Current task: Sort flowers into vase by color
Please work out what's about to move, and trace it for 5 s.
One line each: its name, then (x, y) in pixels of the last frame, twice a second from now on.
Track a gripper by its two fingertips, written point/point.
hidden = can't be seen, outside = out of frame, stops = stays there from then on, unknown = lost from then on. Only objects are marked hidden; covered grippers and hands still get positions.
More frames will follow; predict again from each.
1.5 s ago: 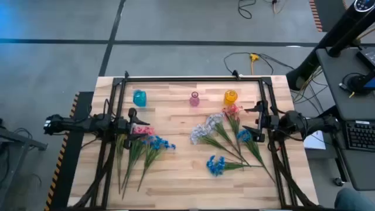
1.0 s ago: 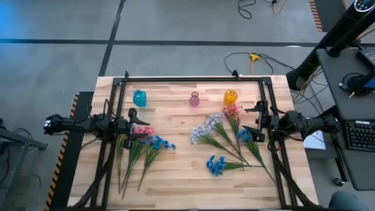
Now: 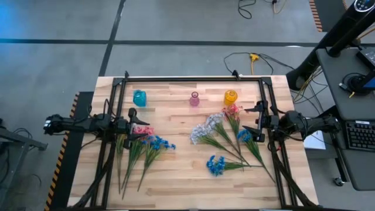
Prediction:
robot's left gripper: (150, 126)/(148, 134) (150, 126)/(148, 134) (150, 126)/(148, 133) (146, 121)/(143, 128) (148, 120)/(144, 125) (152, 123)/(148, 130) (164, 118)/(165, 125) (164, 124)/(165, 132) (166, 122)/(166, 131) stops
robot's right gripper: (240, 127)/(242, 112) (240, 127)/(242, 112) (243, 113)/(246, 101) (240, 118)/(240, 109) (240, 117)/(240, 109) (240, 109)/(243, 102) (234, 112)/(238, 103) (229, 119)/(236, 111) (222, 132)/(231, 124) (218, 136)/(225, 128) (218, 135)/(223, 130)

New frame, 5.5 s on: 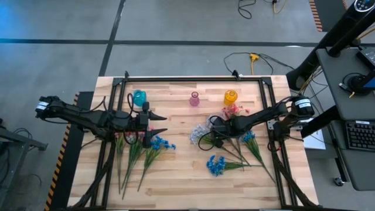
white flower bunch: (221, 128) (221, 127) (220, 118) (218, 124) (221, 133) (219, 132) (218, 124) (207, 100) (194, 72) (198, 63) (202, 59)
robot's left gripper: (167, 120)/(168, 128) (167, 120)/(168, 128) (167, 120)/(168, 128) (170, 120)/(170, 129) (174, 123)/(175, 132) (172, 114)/(175, 122) (173, 116)/(175, 124) (168, 118)/(170, 126) (161, 117)/(163, 125) stops
robot's right gripper: (220, 132)/(220, 131) (219, 128)/(220, 128) (222, 119)/(222, 119) (213, 133)/(213, 133) (221, 134)/(221, 134) (218, 139)/(218, 139) (217, 129)/(217, 129) (202, 110)/(202, 110) (194, 78)/(194, 78) (200, 68)/(200, 68) (201, 65)/(201, 65)

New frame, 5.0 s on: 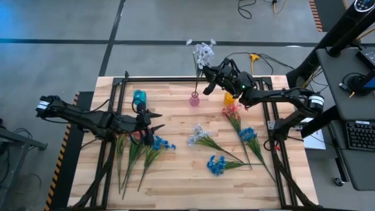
white flower bunch: (202, 59) (200, 60) (199, 61) (197, 63) (197, 63) (196, 66) (196, 69) (195, 72) (192, 72) (189, 71) (186, 70)
robot's left gripper: (162, 116)/(164, 124) (162, 116)/(164, 124) (162, 116)/(164, 124) (162, 116)/(164, 124) (162, 116)/(164, 124) (162, 116)/(165, 124) (162, 116)/(165, 124) (162, 116)/(165, 124) (160, 119)/(162, 126) (155, 135)/(158, 142) (151, 157)/(155, 163)
robot's right gripper: (201, 65)/(201, 65) (198, 67)/(198, 67) (197, 68)/(197, 68) (197, 69)/(197, 69) (197, 69)/(197, 69) (195, 72)/(197, 68) (194, 76)/(197, 70) (195, 80)/(200, 71) (205, 84)/(211, 75) (211, 96)/(216, 89) (212, 102)/(216, 94)

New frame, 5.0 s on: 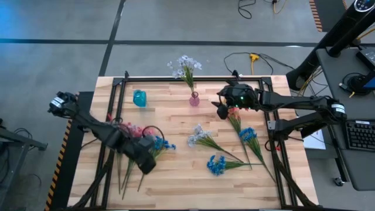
blue flower bunch: (154, 152) (154, 152) (154, 152) (154, 151) (155, 150) (156, 149) (167, 147) (191, 139) (195, 134) (200, 130) (205, 129)
robot's left gripper: (151, 157)/(155, 163) (149, 163)/(154, 168) (146, 160)/(154, 167) (146, 159)/(155, 166) (148, 157)/(154, 162) (150, 159)/(151, 159) (165, 155)/(165, 155) (181, 144)/(181, 144) (190, 138)/(190, 138) (195, 134)/(195, 134) (198, 134)/(199, 134)
robot's right gripper: (212, 102)/(216, 94) (211, 103)/(215, 95) (211, 104)/(215, 96) (211, 104)/(215, 96) (211, 105)/(215, 97) (211, 105)/(215, 97) (217, 112)/(220, 103) (212, 133)/(212, 123) (202, 143)/(201, 131) (193, 140)/(194, 127) (193, 136)/(193, 130)

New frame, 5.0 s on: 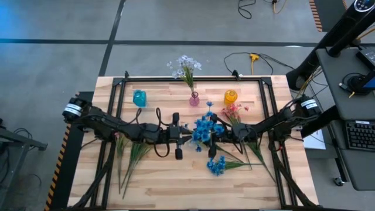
blue flower bunch: (205, 129) (215, 104) (225, 80) (232, 65) (234, 65) (236, 65) (237, 65) (235, 65) (232, 67) (225, 70) (210, 75)
robot's left gripper: (198, 134)/(199, 134) (193, 131)/(193, 139) (177, 126)/(178, 134) (167, 121)/(167, 129) (161, 118)/(161, 127) (162, 118)/(162, 127) (162, 118)/(162, 127) (162, 118)/(162, 127) (162, 118)/(162, 127) (162, 118)/(162, 127) (173, 129)/(172, 138)
robot's right gripper: (193, 136)/(193, 130) (194, 131)/(194, 131) (215, 94)/(215, 94) (225, 77)/(225, 76) (232, 77)/(232, 76) (234, 78)/(235, 78) (234, 78)/(234, 78) (233, 78)/(236, 77) (232, 78)/(236, 77) (234, 77)/(234, 77) (224, 88)/(224, 88)

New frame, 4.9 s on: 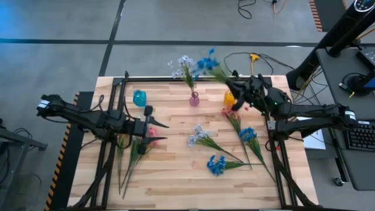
blue flower bunch: (213, 69) (196, 97) (179, 112) (168, 122) (165, 125) (164, 127) (164, 127) (167, 128) (174, 130) (181, 133) (187, 134)
robot's left gripper: (169, 128)/(168, 137) (189, 130)/(189, 141) (194, 124)/(196, 136) (203, 122)/(205, 133) (205, 124)/(206, 134) (206, 127)/(206, 131) (205, 125)/(205, 126) (205, 126)/(205, 126) (205, 127)/(205, 127) (203, 131)/(203, 131) (203, 132)/(203, 132)
robot's right gripper: (226, 82)/(227, 82) (213, 107)/(213, 106) (198, 118)/(198, 118) (189, 124)/(188, 123) (187, 125)/(187, 124) (186, 127)/(186, 126) (185, 126)/(185, 125) (187, 128)/(186, 124) (192, 128)/(190, 119) (199, 127)/(198, 117) (201, 133)/(200, 120)

